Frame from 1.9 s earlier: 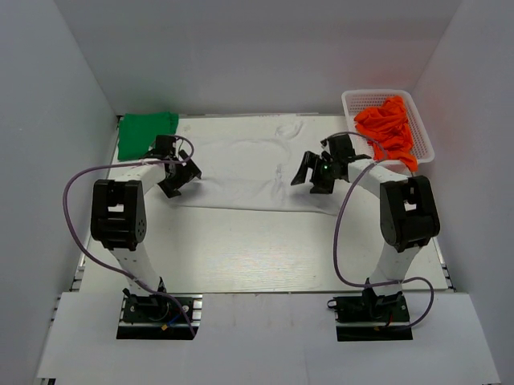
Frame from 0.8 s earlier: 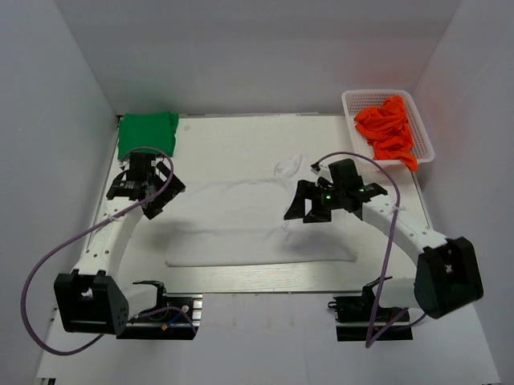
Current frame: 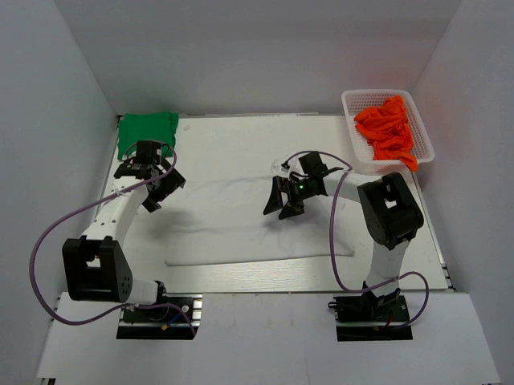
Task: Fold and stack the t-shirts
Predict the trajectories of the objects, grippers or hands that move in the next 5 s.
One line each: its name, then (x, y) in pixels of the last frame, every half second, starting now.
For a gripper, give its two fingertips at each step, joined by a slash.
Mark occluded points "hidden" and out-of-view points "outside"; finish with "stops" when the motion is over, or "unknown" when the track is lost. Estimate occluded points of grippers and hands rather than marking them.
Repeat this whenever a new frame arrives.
white t-shirt: (264, 216) (264, 216) (264, 216) (263, 213) (263, 213) (263, 213) (262, 213) (261, 220) (258, 230) stops
robot's left gripper: (160, 206)/(180, 187) (161, 195)/(180, 178) (169, 187)/(173, 183) (174, 181)/(174, 181) (175, 181)/(175, 181) (175, 181)/(175, 181) (172, 182)/(172, 182) (167, 192)/(167, 192) (166, 202)/(166, 202) (148, 229)/(167, 210) (175, 198)/(193, 179)
robot's right gripper: (264, 213)/(279, 217) (264, 164)/(282, 165) (284, 152)/(303, 157) (291, 138)/(312, 141) (294, 146)/(308, 147) (301, 147)/(301, 147) (309, 150)/(309, 150) (325, 171)/(325, 171) (327, 203)/(327, 203) (313, 236)/(336, 239) (297, 215)/(319, 216)

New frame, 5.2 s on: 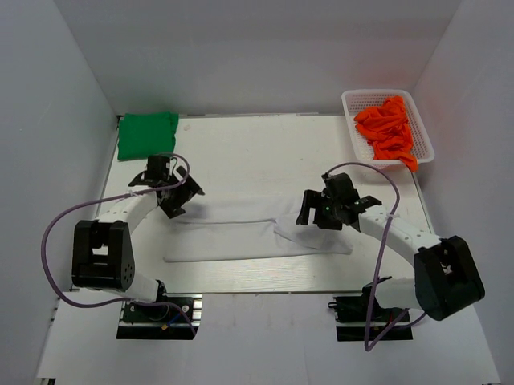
white t-shirt: (260, 228) (258, 229) (245, 216) (243, 214) (241, 215) (241, 215) (254, 217) (271, 213) stops
robot's left gripper: (184, 210)/(202, 193) (179, 229)/(197, 210) (192, 260)/(213, 243) (208, 271)/(231, 260) (214, 220)/(239, 219) (217, 259)/(242, 261) (248, 268)/(273, 273) (264, 239)/(290, 246) (217, 272)/(245, 272) (232, 285)/(253, 285) (233, 290)/(249, 289)
robot's right gripper: (297, 222)/(319, 225) (301, 222)/(324, 229) (275, 167)/(294, 172) (263, 154)/(280, 157) (269, 154)/(289, 155) (267, 167)/(288, 167) (263, 155)/(284, 156) (276, 142)/(296, 143) (298, 184)/(321, 187) (292, 271)/(313, 278) (293, 282)/(305, 285)

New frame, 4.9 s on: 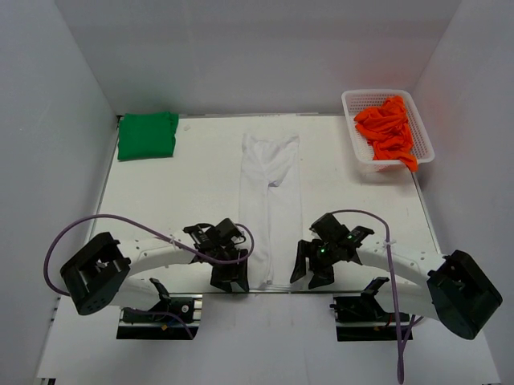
white t-shirt: (271, 213) (271, 213) (271, 199) (271, 190) (271, 185) stops
robot's left gripper: (231, 291)/(248, 290) (243, 287)/(243, 287) (250, 254)/(250, 254) (247, 212)/(247, 212) (247, 194)/(247, 194) (239, 182)/(257, 176) (220, 176)/(243, 167) (227, 233)/(249, 227) (237, 231)/(241, 229) (239, 227)/(239, 227) (227, 226)/(246, 224)
robot's right gripper: (291, 281)/(308, 286) (299, 284)/(299, 284) (289, 248)/(289, 248) (291, 210)/(291, 210) (291, 190)/(291, 190) (283, 176)/(292, 181) (289, 162)/(307, 173) (290, 221)/(308, 231) (298, 226)/(298, 227) stops

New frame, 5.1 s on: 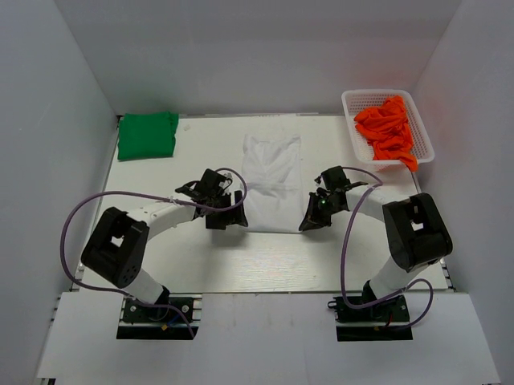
white t-shirt: (272, 185) (272, 186) (271, 191) (272, 200) (274, 194) (271, 185) (271, 177) (271, 176) (271, 178) (267, 201) (267, 215)
robot's left gripper: (226, 227)/(247, 224) (235, 226)/(245, 225) (241, 231)/(241, 231) (242, 226)/(242, 226) (245, 192)/(245, 192) (241, 168)/(241, 168) (235, 144)/(254, 132) (248, 166)/(268, 160) (246, 191)/(266, 184) (236, 233)/(257, 228) (226, 190)/(249, 187)
robot's right gripper: (301, 229)/(301, 229) (300, 230)/(300, 230) (300, 231)/(300, 231) (306, 228)/(306, 228) (306, 188)/(306, 188) (303, 167)/(303, 167) (300, 133)/(308, 140) (288, 156)/(302, 162) (276, 191)/(288, 198) (281, 227)/(294, 230) (288, 192)/(308, 194)

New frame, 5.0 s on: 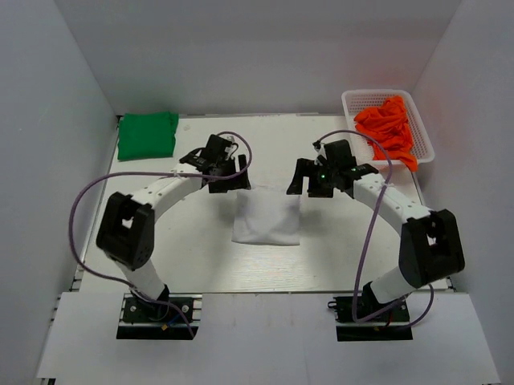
white t-shirt: (267, 216) (267, 216) (267, 216) (266, 208) (265, 200) (267, 192) (267, 184) stops
robot's left gripper: (227, 191)/(250, 187) (234, 192)/(243, 191) (241, 194)/(241, 194) (232, 175)/(232, 175) (238, 166)/(238, 166) (241, 158)/(241, 158) (241, 155)/(241, 155) (228, 152)/(248, 144) (239, 143)/(259, 134) (251, 200)/(267, 189) (245, 185)/(264, 176)
robot's right gripper: (287, 192)/(308, 194) (286, 191)/(304, 194) (295, 193)/(295, 193) (301, 186)/(301, 186) (302, 184)/(302, 184) (302, 167)/(302, 167) (300, 156)/(300, 156) (290, 152)/(303, 157) (285, 149)/(301, 155) (279, 188)/(290, 199) (282, 180)/(296, 187)

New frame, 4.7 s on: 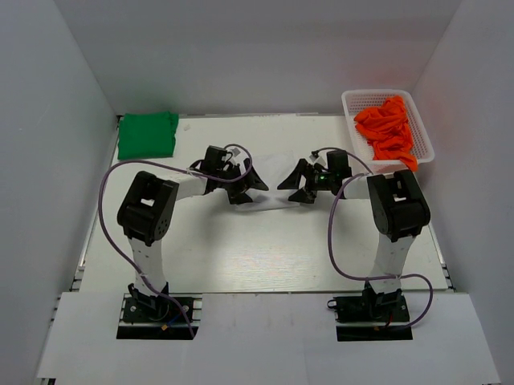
white t-shirt: (267, 183) (267, 183) (267, 183) (267, 184) (268, 183) (268, 183) (267, 183) (252, 176) (209, 153) (186, 141) (163, 129)
robot's left gripper: (251, 200)/(267, 188) (245, 172)/(264, 164) (243, 181)/(261, 172) (243, 175)/(261, 169) (229, 172)/(249, 165) (235, 186)/(246, 184) (242, 184)/(245, 184) (230, 163)/(233, 163) (191, 137)/(194, 138) (159, 108)/(163, 110) (142, 109)/(145, 110)
robot's right gripper: (279, 188)/(290, 198) (282, 169)/(297, 173) (268, 197)/(281, 200) (271, 198)/(283, 202) (279, 173)/(294, 173) (285, 183)/(303, 185) (290, 182)/(309, 183) (292, 181)/(311, 182) (292, 175)/(310, 176) (286, 166)/(304, 169) (281, 158)/(298, 161)

